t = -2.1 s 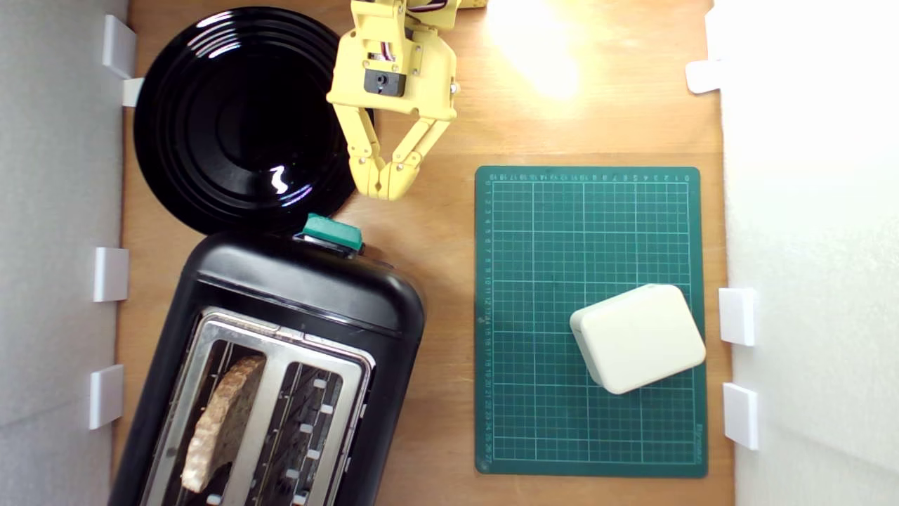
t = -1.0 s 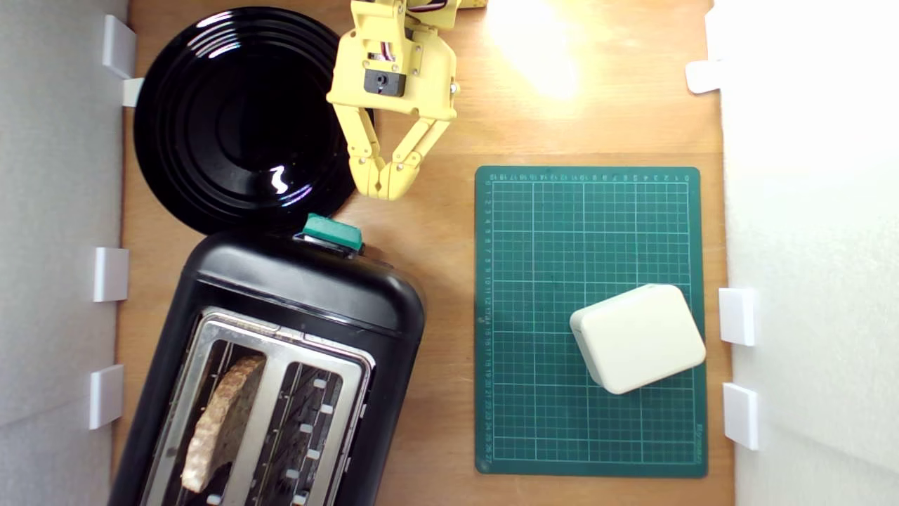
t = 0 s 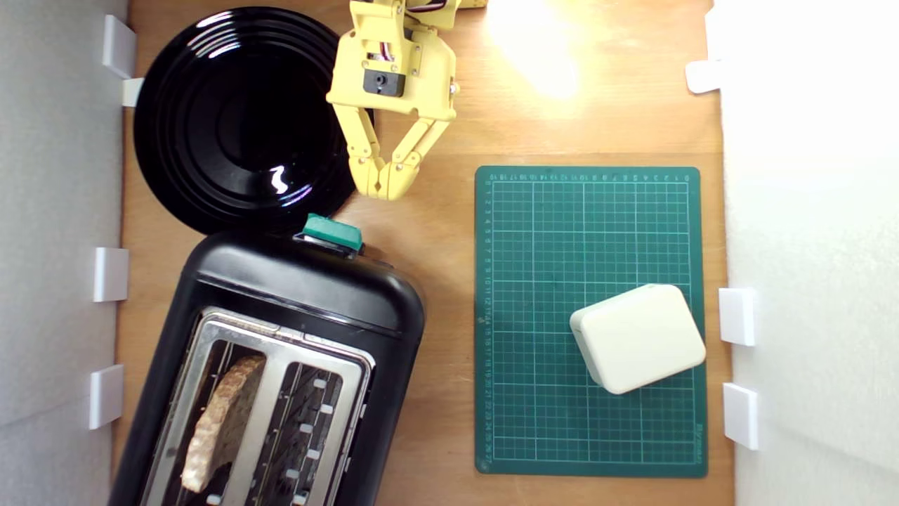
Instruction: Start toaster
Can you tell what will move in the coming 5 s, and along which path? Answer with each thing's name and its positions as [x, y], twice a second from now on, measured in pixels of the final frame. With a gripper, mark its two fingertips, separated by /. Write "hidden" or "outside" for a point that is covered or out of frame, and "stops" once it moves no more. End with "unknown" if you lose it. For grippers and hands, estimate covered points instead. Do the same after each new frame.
slice of bread: [223, 420] [223, 420] [223, 420] [223, 420] [223, 420] [223, 420] [223, 420] [223, 420] [229, 416] [237, 410] [245, 405]
yellow gripper: [375, 195]/[388, 197] [366, 195]/[379, 197] [353, 192]/[365, 195] [318, 195]/[331, 199] [313, 195]/[326, 199] [309, 214]/[322, 218] [319, 225]/[330, 229] [322, 238]/[333, 242] [326, 238]/[337, 242] [332, 239]/[341, 243] [334, 240]/[344, 243]

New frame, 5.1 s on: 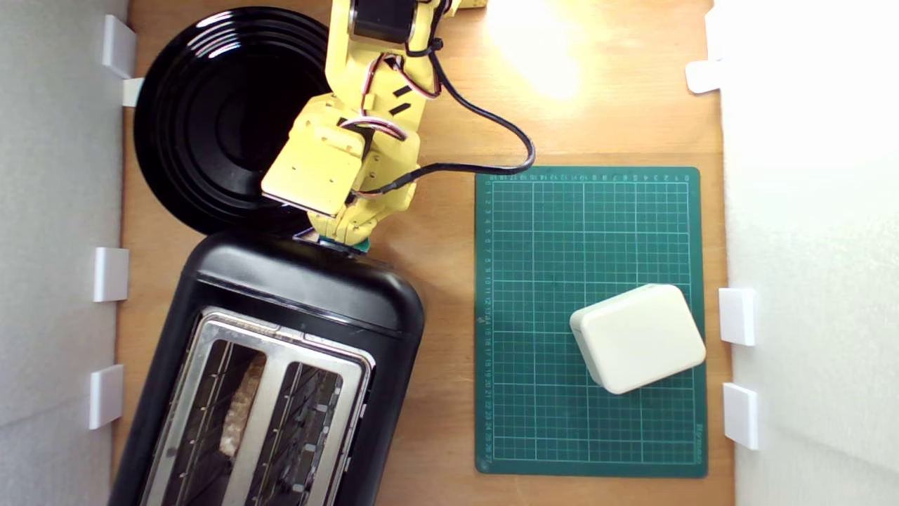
yellow gripper: [334, 240]/[344, 243] [336, 243]/[346, 245] [336, 244]/[346, 247] [336, 245]/[346, 247] [336, 245]/[346, 247] [336, 245]/[346, 247] [335, 244]/[345, 247] [335, 244]/[344, 246] [333, 238]/[343, 241] [322, 232]/[332, 236] [321, 212]/[333, 216]

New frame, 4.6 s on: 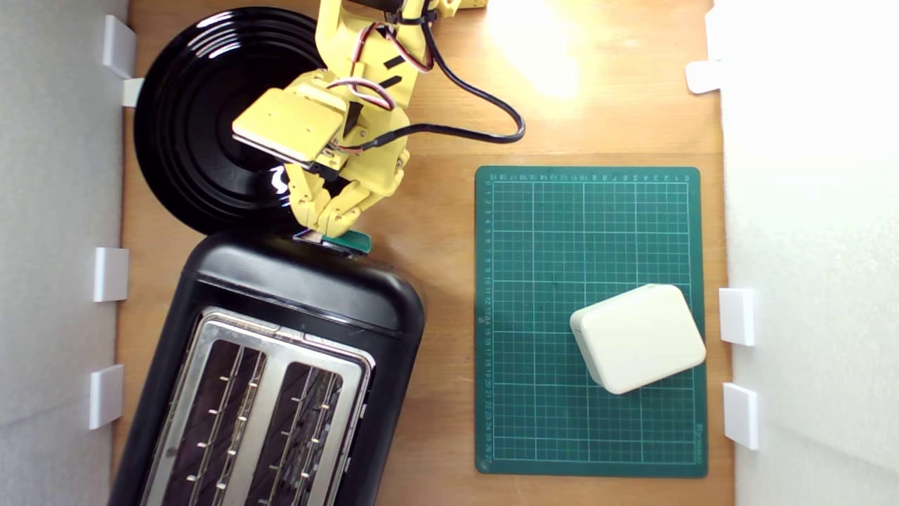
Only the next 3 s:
yellow gripper: [317, 231]/[329, 235] [322, 205]/[334, 209] [344, 173]/[355, 177] [353, 168]/[364, 172] [364, 166]/[376, 169] [375, 168]/[387, 171] [378, 169]/[389, 171]

